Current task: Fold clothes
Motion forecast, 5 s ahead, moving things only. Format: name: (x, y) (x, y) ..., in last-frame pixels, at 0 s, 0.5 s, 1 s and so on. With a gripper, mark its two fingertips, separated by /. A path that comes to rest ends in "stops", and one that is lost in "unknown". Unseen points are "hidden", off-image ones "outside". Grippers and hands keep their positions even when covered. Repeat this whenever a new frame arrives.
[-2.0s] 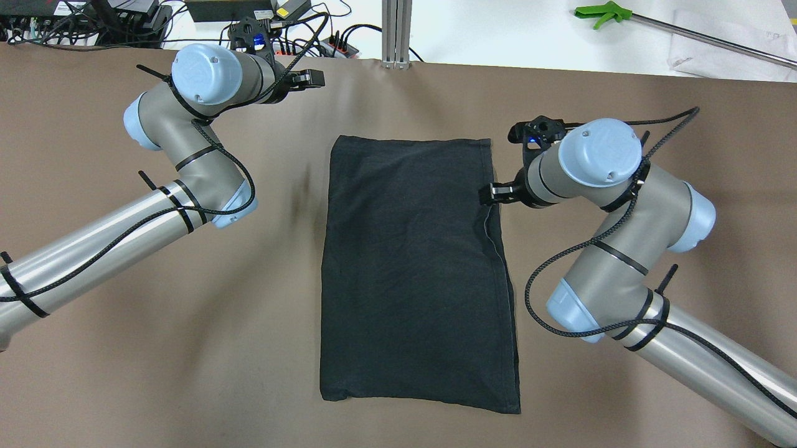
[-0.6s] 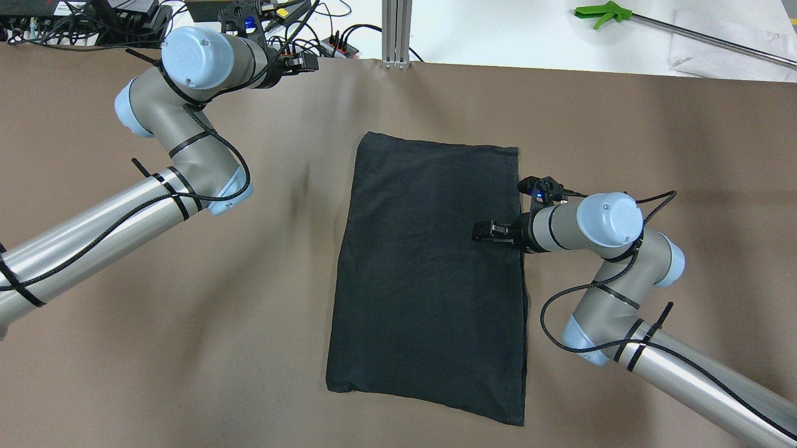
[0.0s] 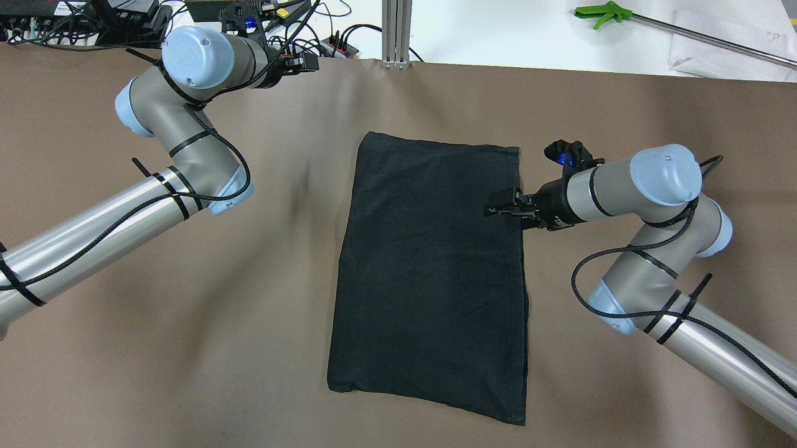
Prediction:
robot's left gripper: (273, 73)/(312, 67) (279, 80)/(317, 73) (283, 82)/(321, 75) (283, 83)/(321, 77) (281, 84)/(319, 77) (281, 84)/(319, 78) (282, 85)/(320, 79) (291, 88)/(329, 81) (315, 116)/(350, 100) (298, 194)/(331, 171) (288, 295)/(320, 272)
robot's right gripper: (486, 212)/(519, 225) (507, 238)/(538, 265) (489, 301)/(522, 326) (479, 358)/(514, 379) (476, 376)/(511, 395) (452, 378)/(486, 395) (437, 376)/(454, 386) (443, 373)/(445, 374) (451, 360)/(453, 361) stops

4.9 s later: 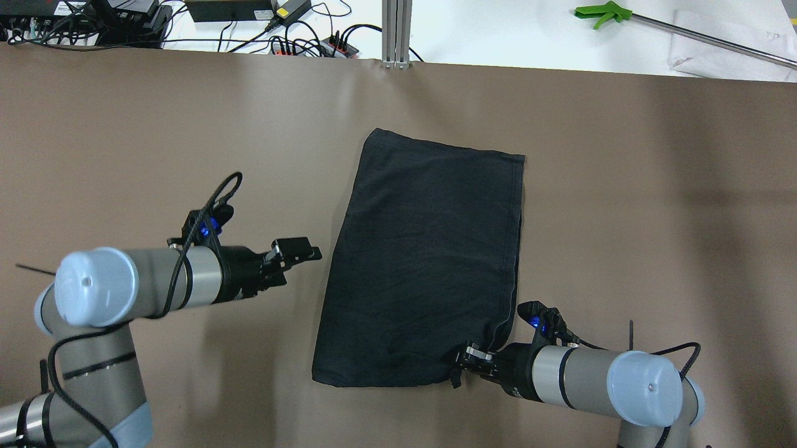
black folded shorts: (425, 266) (425, 266) (425, 266) (425, 266) (426, 266) (425, 272) (418, 297) (419, 298) (419, 268) (416, 256) (415, 252)
robot's left gripper: (288, 276)/(320, 252) (288, 342)/(320, 323) (303, 360)/(336, 344) (312, 361)/(342, 346) (328, 372)/(349, 362) (345, 366)/(346, 366) (348, 388)/(350, 387) (351, 377)/(352, 376) (349, 271)/(350, 270) (352, 202)/(354, 201) (347, 200)/(349, 198)
robot's right gripper: (450, 359)/(452, 360) (449, 361)/(451, 362) (450, 361)/(452, 362) (452, 361)/(453, 362) (451, 360)/(453, 361) (454, 361)/(456, 362) (465, 411)/(468, 412) (462, 401)/(465, 402) (475, 299)/(477, 300) (461, 237)/(462, 238) (463, 223)/(465, 224)

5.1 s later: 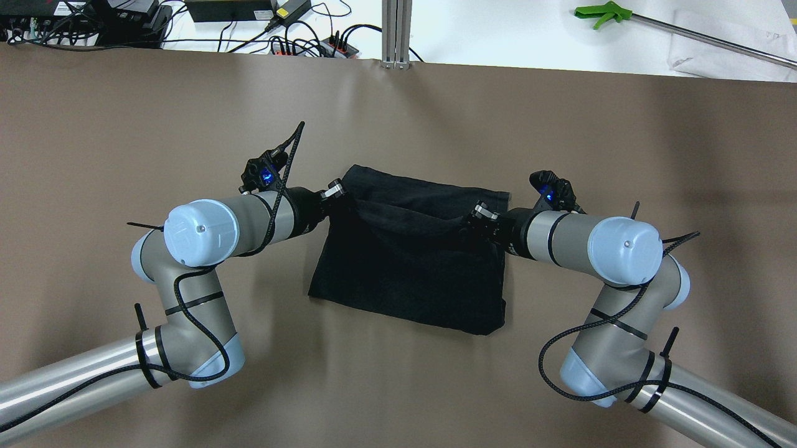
black folded shorts: (415, 251) (415, 251) (415, 251) (415, 251) (415, 251) (440, 230) (481, 196) stops
robot's left gripper: (348, 199)/(350, 197) (330, 188)/(359, 163) (301, 147)/(330, 119) (247, 120)/(277, 93) (237, 115)/(268, 88) (239, 113)/(270, 86) (239, 112)/(270, 86) (239, 112)/(270, 85) (236, 104)/(267, 77) (235, 98)/(266, 71) (182, 71)/(222, 54)
robot's right gripper: (465, 220)/(467, 222) (470, 193)/(495, 215) (437, 205)/(473, 232) (409, 245)/(450, 262) (423, 229)/(464, 237) (476, 164)/(516, 166) (513, 123)/(554, 123) (514, 124)/(556, 122) (542, 176)/(581, 174) (565, 186)/(605, 184) (628, 155)/(671, 148)

